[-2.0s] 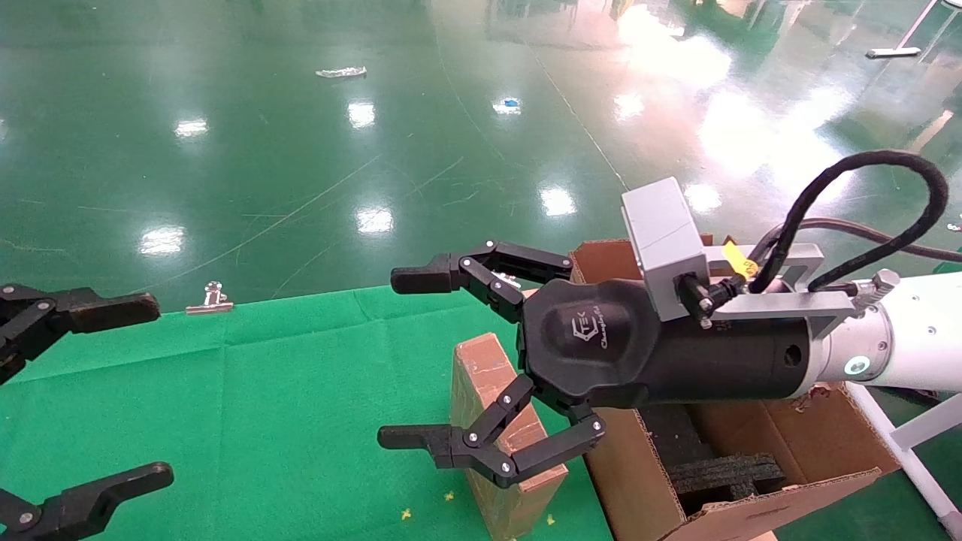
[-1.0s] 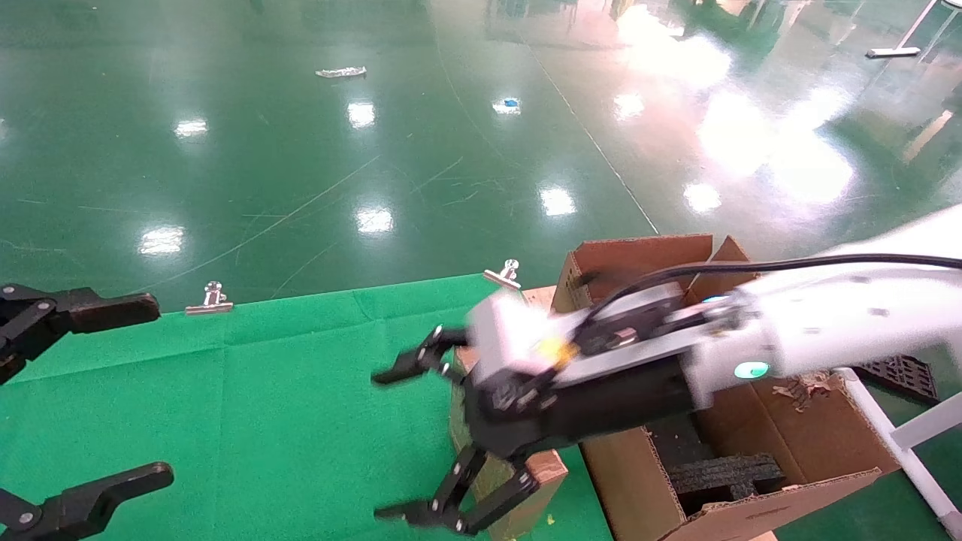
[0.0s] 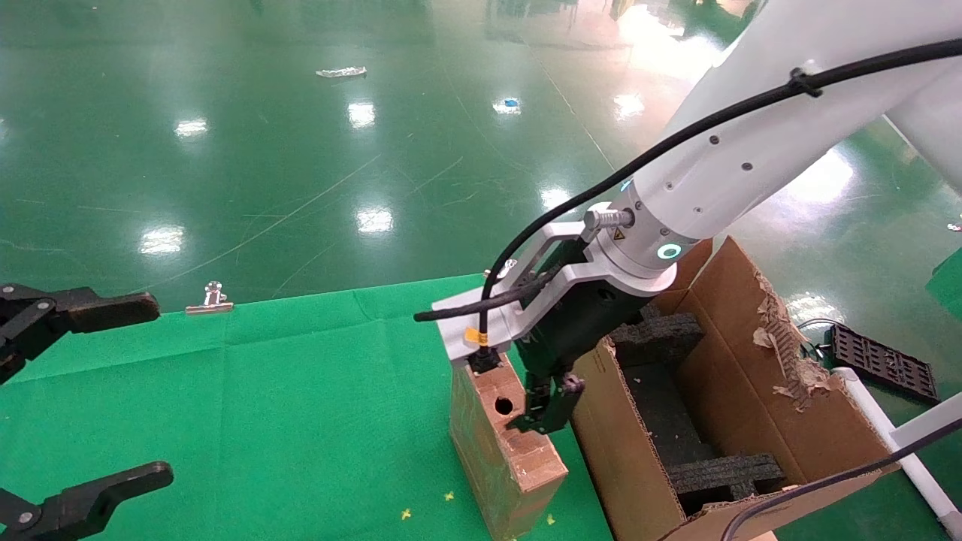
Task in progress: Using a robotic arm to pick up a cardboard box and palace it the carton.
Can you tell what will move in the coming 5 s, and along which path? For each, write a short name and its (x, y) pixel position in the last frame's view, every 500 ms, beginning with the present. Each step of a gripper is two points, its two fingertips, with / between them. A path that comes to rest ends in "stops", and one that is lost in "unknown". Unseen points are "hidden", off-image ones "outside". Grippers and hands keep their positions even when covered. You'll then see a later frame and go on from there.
small brown cardboard box: (504, 439) (504, 439) (504, 438) (507, 437) (509, 436) (514, 434) (502, 328) (688, 125) (725, 224) (761, 324) (750, 373)
robot's left gripper: (75, 531)/(64, 374) (75, 531)/(64, 374) (75, 531)/(64, 374) (75, 531)/(64, 374) (78, 527)/(67, 376) (92, 503)/(82, 388) (106, 464)/(101, 413) (108, 443)/(106, 431) (108, 441)/(107, 433) (108, 450)/(105, 425) (101, 482)/(93, 400)
robot's right gripper: (500, 434)/(472, 362) (523, 426)/(509, 355) (484, 424)/(518, 373) (477, 430)/(521, 389) (488, 440)/(529, 402) (500, 433)/(526, 408) (509, 304)/(521, 295) (674, 161)/(686, 158) (759, 264)/(771, 261) (766, 327)/(777, 325) (747, 366)/(758, 363)

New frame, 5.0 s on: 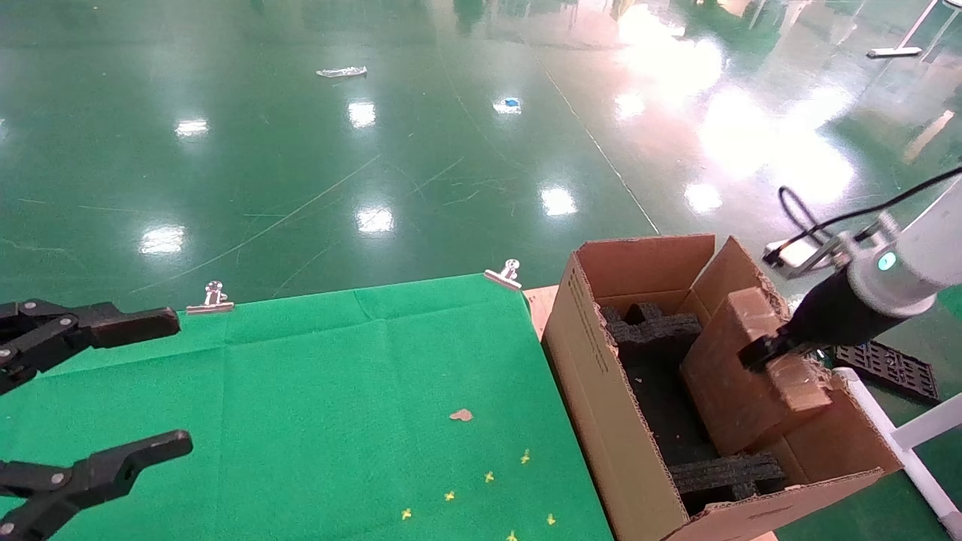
small brown cardboard box: (750, 373) (733, 390) (731, 397) (726, 401) (696, 419) stops
robot's left gripper: (101, 482)/(93, 400) (84, 518)/(73, 380) (76, 531)/(64, 375) stops
robot's right gripper: (747, 366)/(758, 363) (727, 392)/(736, 388) (732, 402)/(742, 398) (729, 395)/(750, 387) (710, 296)/(747, 280) (709, 166)/(755, 142) (606, 200)/(644, 172) (494, 261)/(523, 223) (426, 316)/(446, 258) (400, 393)/(409, 295) (403, 455)/(404, 325)

